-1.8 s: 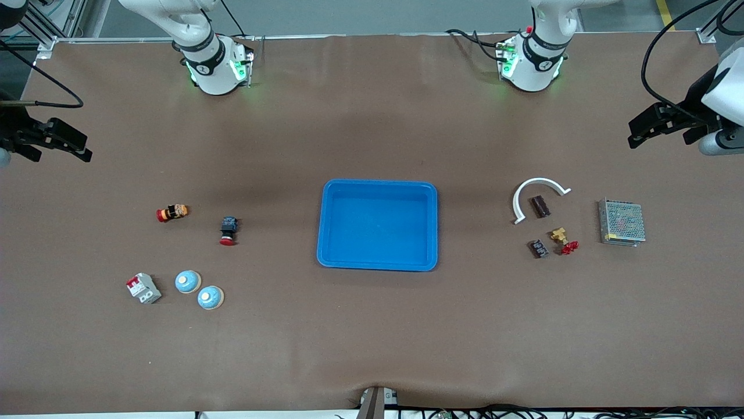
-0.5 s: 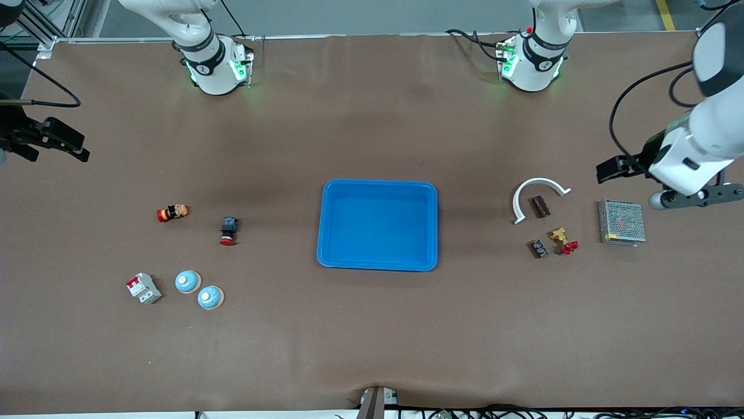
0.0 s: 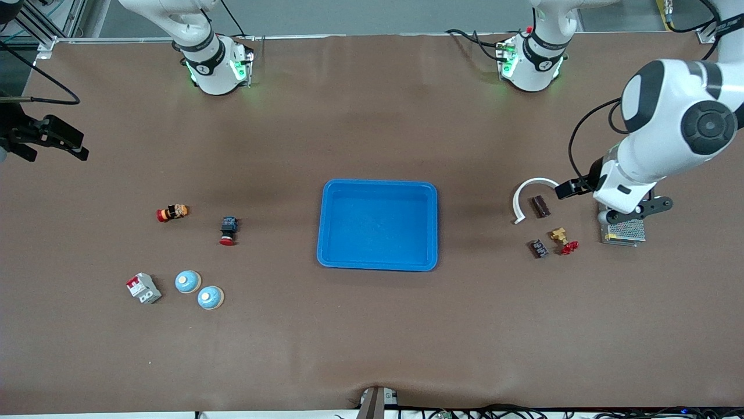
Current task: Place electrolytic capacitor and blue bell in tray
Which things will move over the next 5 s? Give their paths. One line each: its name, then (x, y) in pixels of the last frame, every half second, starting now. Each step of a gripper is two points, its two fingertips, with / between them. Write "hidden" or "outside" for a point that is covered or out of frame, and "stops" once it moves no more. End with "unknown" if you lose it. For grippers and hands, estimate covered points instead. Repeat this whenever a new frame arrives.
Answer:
dark brown cylindrical capacitor: (541, 206) (541, 206) (541, 206) (541, 206) (539, 206) (532, 208) (524, 210) (478, 206) (438, 209) hidden hidden
robot's left gripper: (562, 195)/(598, 185) (547, 205)/(574, 197) (543, 210)/(561, 203) (535, 212)/(552, 206) (534, 211)/(549, 205) (539, 214)/(548, 211) (528, 216)/(538, 212) (479, 210)/(489, 205) (436, 208)/(445, 202) (416, 210)/(424, 204) (412, 212)/(420, 206)
robot's right gripper: (39, 158)/(86, 157) (54, 174)/(100, 170) (101, 222)/(143, 216) (126, 245)/(164, 235) (141, 261)/(175, 245) (151, 279)/(180, 256) (158, 287)/(183, 262) (161, 289)/(185, 263) (170, 289)/(192, 263) (173, 291)/(194, 265) (175, 292)/(197, 267)

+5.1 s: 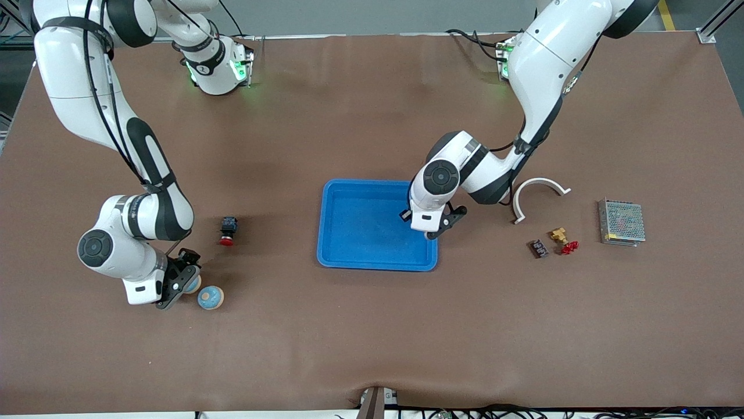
black striped capacitor: (538, 248) (538, 248) (538, 248) (538, 248) (538, 248) (538, 248) (538, 249) (531, 251) (514, 251) (482, 247) (441, 242)
light blue bell: (187, 282) (188, 282) (190, 282) (195, 279) (200, 276) (215, 270) (252, 255) (289, 242) (316, 232) (333, 225) hidden
robot's left gripper: (412, 212)/(420, 206) (409, 225)/(431, 206) (449, 235)/(474, 215) (498, 246)/(520, 227) (535, 251)/(555, 235) (543, 253)/(560, 239) (537, 257)/(554, 244) (537, 253)/(545, 246) (522, 254)/(531, 247) (483, 248)/(492, 240) (441, 239)/(449, 230)
robot's right gripper: (175, 292)/(197, 267) (177, 291)/(197, 268) (180, 290)/(195, 273) (180, 291)/(195, 275) (179, 289)/(195, 272) (201, 274)/(220, 261) (240, 256)/(261, 247) (280, 240)/(303, 235) (307, 231)/(329, 229) (321, 223)/(342, 221) (326, 221)/(347, 219)

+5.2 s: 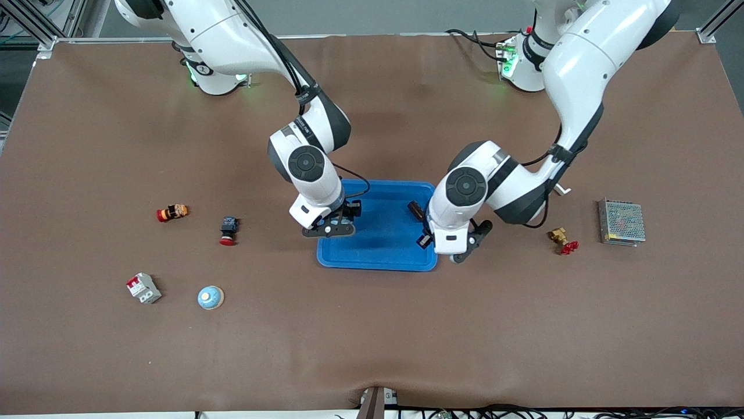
black striped capacitor: (425, 241) (411, 244) stops
robot's left gripper: (428, 239)/(435, 230) (413, 243)/(421, 234) (410, 246)/(417, 238) (409, 251)/(421, 239) (416, 266)/(436, 242) (454, 270)/(481, 247) (525, 262)/(560, 244) (592, 224)/(638, 213) (623, 194)/(673, 186) (650, 159)/(702, 153) (644, 157)/(695, 152)
robot's right gripper: (330, 219)/(351, 217) (334, 217)/(354, 215) (338, 214)/(358, 212) (342, 214)/(361, 212) (337, 214)/(364, 211) (321, 220)/(352, 217) (267, 242)/(300, 234) (229, 264)/(261, 249) (212, 281)/(241, 260) (205, 295)/(230, 270) (196, 302)/(218, 275)

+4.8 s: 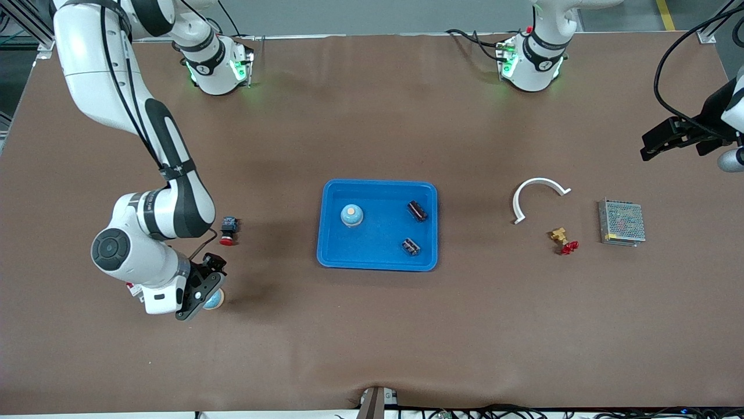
light blue bell: (210, 298) (210, 298) (210, 298) (210, 298) (210, 298) (211, 298) (211, 299) (212, 299) (218, 294) (237, 285) (275, 271)
robot's left gripper: (645, 157)/(696, 151) (642, 157)/(693, 152) (639, 157)/(690, 153) (638, 157)/(689, 153) (636, 158)/(686, 154) (632, 164)/(682, 159) (633, 164)/(682, 160) (634, 164)/(684, 159) (633, 167)/(683, 162) stops
robot's right gripper: (199, 301)/(222, 274) (191, 304)/(212, 276) (195, 306)/(214, 278) (198, 308)/(217, 280) (200, 311)/(219, 283) (198, 311)/(217, 284) (202, 308)/(216, 288) (205, 307)/(218, 289) (207, 303)/(221, 284) (223, 292)/(241, 277) (263, 272)/(285, 262)

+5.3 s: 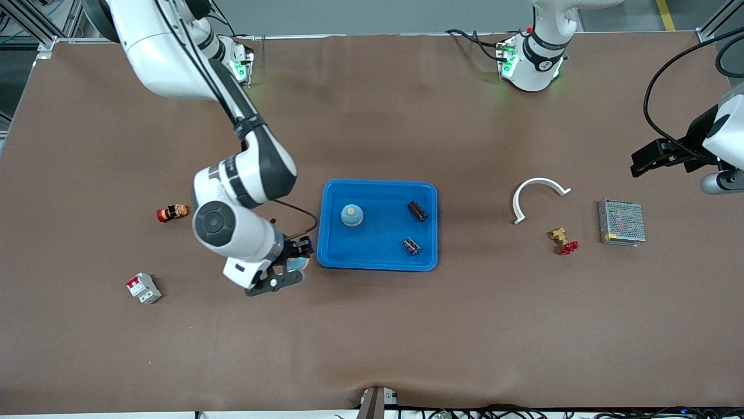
light blue bell: (296, 263) (325, 252) hidden hidden hidden hidden (350, 247) stops
robot's left gripper: (635, 173)/(684, 168) (636, 171)/(686, 167) (640, 167)/(691, 163) (639, 167)/(690, 162) (640, 164)/(692, 160) (639, 164)/(691, 160) (641, 162)/(693, 158) (637, 157)/(690, 154) (637, 155)/(690, 152) (637, 155)/(690, 153) (632, 152)/(685, 149)
robot's right gripper: (286, 260)/(308, 254) (314, 248)/(336, 243) (332, 245)/(354, 242) (340, 246)/(360, 243) (340, 248)/(360, 244) (341, 248)/(361, 244) (333, 244)/(363, 239) (312, 221)/(348, 216) (251, 178)/(293, 175) (156, 135)/(203, 131) (94, 107)/(140, 104)

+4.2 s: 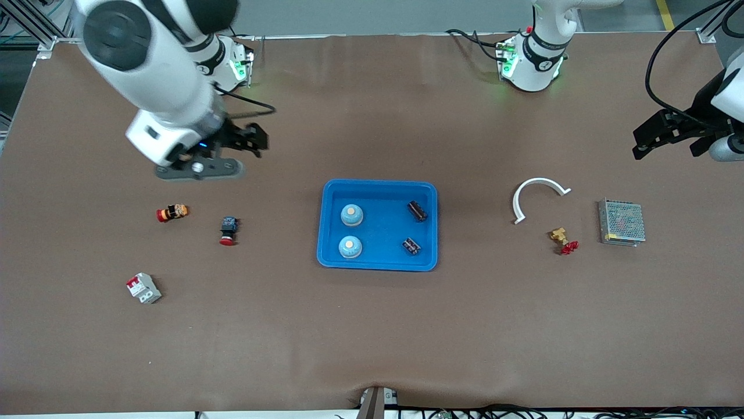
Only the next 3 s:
robot's left gripper: (637, 156)/(690, 153) (636, 155)/(689, 152) (629, 151)/(681, 145) stops
robot's right gripper: (213, 156)/(258, 153) (122, 118)/(169, 114) (76, 107)/(121, 105) (43, 108)/(86, 107) (39, 108)/(84, 107) stops

